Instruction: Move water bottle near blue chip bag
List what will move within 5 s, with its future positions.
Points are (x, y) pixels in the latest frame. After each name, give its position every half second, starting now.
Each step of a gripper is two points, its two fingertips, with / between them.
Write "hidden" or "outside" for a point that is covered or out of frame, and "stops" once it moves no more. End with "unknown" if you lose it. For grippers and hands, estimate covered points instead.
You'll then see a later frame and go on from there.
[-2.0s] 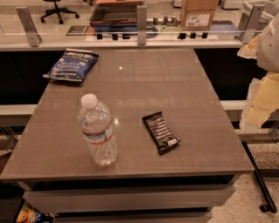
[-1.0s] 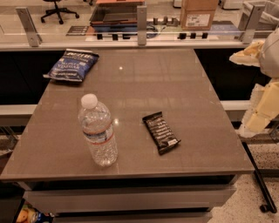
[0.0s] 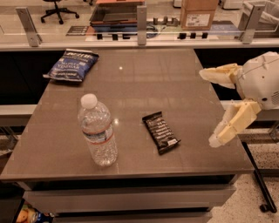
robot gripper with yellow fingers: (201, 73)/(212, 144) (189, 74)/(199, 145) (184, 75)/(194, 145) (175, 77)/(185, 148) (158, 81)/(168, 152) (144, 86)/(151, 158) (134, 92)/(138, 166) (125, 94)/(125, 169) (114, 93)/(113, 169) (102, 107)/(99, 154) (95, 116)/(93, 144)

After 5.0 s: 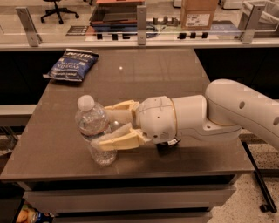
clear plastic water bottle: (96, 132) (94, 132) (94, 134) (99, 119) (111, 94) (125, 69) (134, 54) (126, 50) (117, 48) (108, 47) (103, 49)
robot gripper with yellow fingers: (95, 116)/(93, 144) (93, 117)/(91, 144) (93, 118)/(90, 145) (98, 104)/(95, 129) (111, 83)/(107, 103) (124, 61)/(120, 76) (134, 45)/(129, 57) (125, 42)/(120, 52) (116, 40)/(112, 50) (107, 40)/(102, 50) (102, 42)/(97, 52)

